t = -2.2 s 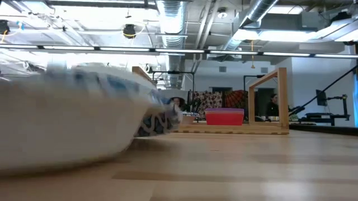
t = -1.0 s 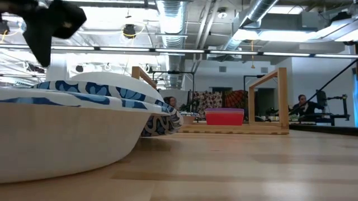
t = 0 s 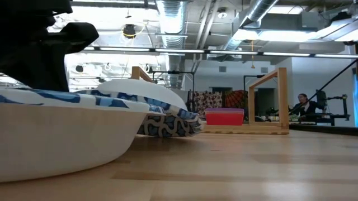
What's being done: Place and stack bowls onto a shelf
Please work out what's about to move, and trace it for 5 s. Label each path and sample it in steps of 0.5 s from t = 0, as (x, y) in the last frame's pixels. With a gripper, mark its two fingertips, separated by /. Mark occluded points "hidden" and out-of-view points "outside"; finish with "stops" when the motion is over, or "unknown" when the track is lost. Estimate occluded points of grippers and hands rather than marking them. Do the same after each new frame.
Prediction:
blue-patterned paper bowl: (136, 109) (140, 110) (140, 110) (140, 110) (150, 111) (156, 111) (148, 113) (128, 120) (129, 123) (130, 125) (126, 125)
robot's left gripper: (69, 103)/(68, 104) (71, 102)/(71, 102) (64, 92)/(51, 97) (82, 110)/(66, 120) (96, 108)/(80, 118) (105, 113)/(91, 122) (110, 110)/(110, 110) (118, 59)/(118, 59) (101, 68)/(101, 68) (88, 110)/(88, 110) (77, 138)/(77, 138)
robot's right gripper: outside outside outside outside outside outside outside outside (199, 17)/(200, 18) (194, 134)/(194, 134) (159, 119)/(159, 119)

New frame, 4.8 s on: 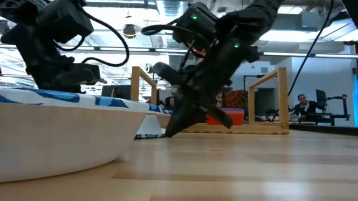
blue-patterned paper bowl: (124, 125) (129, 126) (147, 128) (136, 128) (137, 128) (134, 126) (125, 102) (157, 94) (199, 113) (224, 128) (227, 126)
robot's left gripper: (79, 134)/(79, 134) (85, 130)/(85, 130) (108, 113)/(108, 113) (94, 121)/(94, 121) (86, 133)/(86, 133) (91, 132)/(91, 132) (101, 131)/(101, 131) (134, 129)/(134, 129) (172, 130)/(172, 130) (184, 101)/(184, 101) (184, 124)/(184, 124)
robot's right gripper: (169, 134)/(169, 134) (153, 86)/(153, 86) (177, 83)/(177, 83) (194, 126)/(194, 126) (206, 122)/(206, 122) (190, 137)/(190, 137) (166, 92)/(166, 92) (170, 57)/(170, 57) (179, 40)/(179, 41) (260, 88)/(260, 88) (288, 143)/(288, 142)

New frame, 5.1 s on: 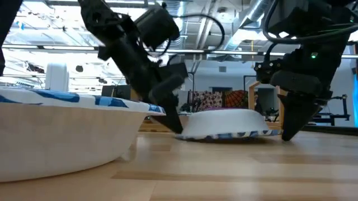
blue-patterned paper bowl: (228, 125) (210, 92) (245, 111) (268, 124) (272, 126) (273, 127) (263, 110) (214, 90) (179, 84) (177, 94) (176, 101)
robot's left gripper: (180, 133)/(180, 133) (175, 142)/(175, 142) (198, 123)/(198, 123) (164, 75)/(164, 75) (135, 20)/(135, 20) (132, 23)/(132, 23) outside outside outside outside outside
robot's right gripper: (283, 143)/(283, 143) (233, 101)/(233, 101) (205, 47)/(205, 47) (262, 52)/(263, 53) (324, 87)/(337, 97) (299, 104)/(319, 124) (302, 108)/(302, 109) (235, 72)/(236, 72) (197, 84)/(197, 84) (195, 85)/(196, 85) (183, 94)/(183, 94)

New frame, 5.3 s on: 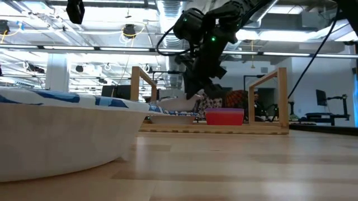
blue-patterned paper bowl: (175, 105) (174, 109) (173, 112) (172, 115) stops
robot's right gripper: (188, 95)/(188, 96) (181, 91)/(187, 98) (185, 95)/(194, 101) (197, 82)/(203, 85) (211, 66)/(211, 66) (251, 36)/(251, 37) (234, 31)/(235, 34) (224, 38)/(225, 41) (223, 40)/(225, 43) (224, 42)/(226, 45) (225, 43)/(227, 46)

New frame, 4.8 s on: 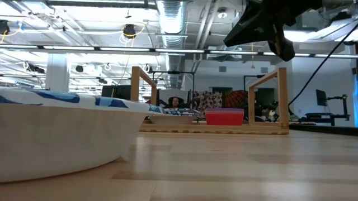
teal plastic bowl: hidden hidden hidden (252, 21) (232, 55) (234, 69) (228, 93) (226, 103) (226, 108) (225, 113) (225, 113)
robot's left gripper: outside outside (96, 13)/(96, 13) (222, 41)/(222, 41) (202, 69)/(202, 69) (216, 77)/(216, 77) (208, 97)/(208, 97) (207, 101)/(207, 101) (208, 100)/(216, 97) (204, 92)/(214, 88) (212, 57)/(220, 51)
robot's right gripper: (225, 43)/(227, 45) (227, 29)/(228, 33) outside outside outside outside outside outside outside stops

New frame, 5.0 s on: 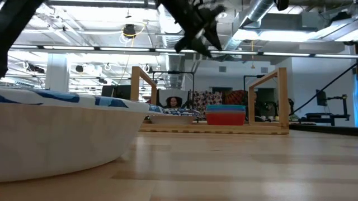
blue-patterned paper bowl: (51, 133) (51, 133) (51, 133) (51, 133) (47, 133) (29, 132) (33, 130) (61, 130) (90, 129) (154, 106) (163, 73)
robot's left gripper: (212, 57)/(220, 51) outside outside outside outside outside outside outside outside outside outside
robot's right gripper: outside outside outside outside (178, 51)/(194, 98) (122, 73)/(140, 121) (116, 108)/(137, 140) (109, 106)/(123, 126) (128, 81)/(128, 82) (214, 72)/(214, 72) (202, 60)/(203, 60)

